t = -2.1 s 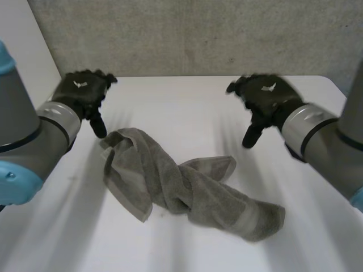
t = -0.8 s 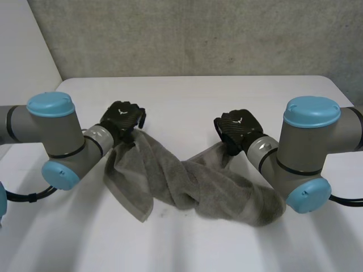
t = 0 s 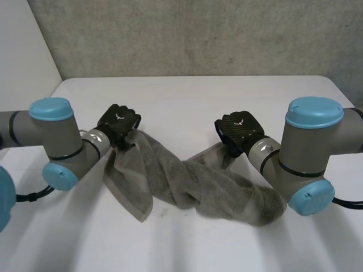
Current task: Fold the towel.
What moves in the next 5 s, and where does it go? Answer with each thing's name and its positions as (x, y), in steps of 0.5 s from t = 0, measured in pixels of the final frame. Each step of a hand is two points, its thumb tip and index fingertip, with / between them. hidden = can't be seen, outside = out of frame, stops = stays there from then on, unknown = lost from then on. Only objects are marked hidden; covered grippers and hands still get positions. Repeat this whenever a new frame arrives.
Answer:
grey towel: (185, 181) (166, 103) (150, 62) (145, 75) (158, 95) (184, 119) (206, 157) (201, 152) (196, 147) (191, 145) (187, 146)
left hand: (129, 147)/(136, 127) (110, 80)/(119, 60) (103, 41)/(109, 18) (103, 35)/(108, 12) (99, 38)/(107, 15) (110, 104)/(119, 83) (147, 187)/(157, 169) (153, 155)/(161, 140) (158, 123)/(166, 110) (152, 109)/(160, 96) (130, 121)/(139, 107)
right hand: (233, 155)/(223, 141) (250, 88)/(244, 74) (247, 83)/(241, 58) (222, 139)/(215, 98) (220, 130)/(220, 93) (262, 105)/(256, 85) (262, 141)/(251, 121) (257, 142)/(244, 121) (252, 144)/(237, 120) (243, 139)/(229, 117) (228, 124)/(219, 110)

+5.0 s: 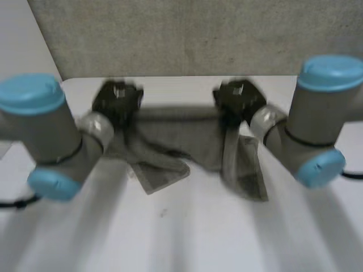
grey towel: (187, 146) (159, 95) (166, 130) (172, 158) (172, 158) (172, 158) (173, 156) (167, 142) (164, 123) (176, 127) (189, 131)
left hand: (130, 121)/(139, 107) (111, 105)/(116, 92) (110, 135)/(123, 104) (110, 160)/(128, 117) (113, 170)/(128, 138) (116, 181)/(128, 158) (112, 176)/(122, 159) (94, 138)/(104, 118) (82, 105)/(91, 82) (88, 115)/(96, 96) (94, 125)/(100, 110)
right hand: (228, 124)/(219, 110) (217, 116)/(201, 97) (226, 154)/(212, 137) (234, 185)/(220, 169) (234, 187)/(221, 170) (235, 190)/(221, 172) (237, 189)/(222, 171) (249, 155)/(236, 137) (262, 118)/(250, 98) (254, 137)/(241, 118) (246, 157)/(231, 139)

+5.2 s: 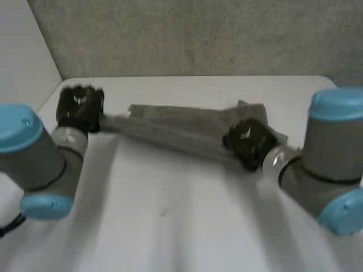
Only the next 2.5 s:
grey towel: (194, 132) (192, 141) (189, 150) (189, 150) (199, 146) (192, 137)
left hand: (96, 129)/(102, 115) (93, 148)/(99, 132) (90, 167)/(97, 149) (89, 175)/(96, 155) (72, 164)/(79, 144) (44, 135)/(53, 113)
right hand: (243, 164)/(227, 147) (247, 164)/(228, 145) (252, 163)/(229, 142) (251, 148)/(234, 131) (299, 139)/(289, 122) (350, 112)/(336, 87)

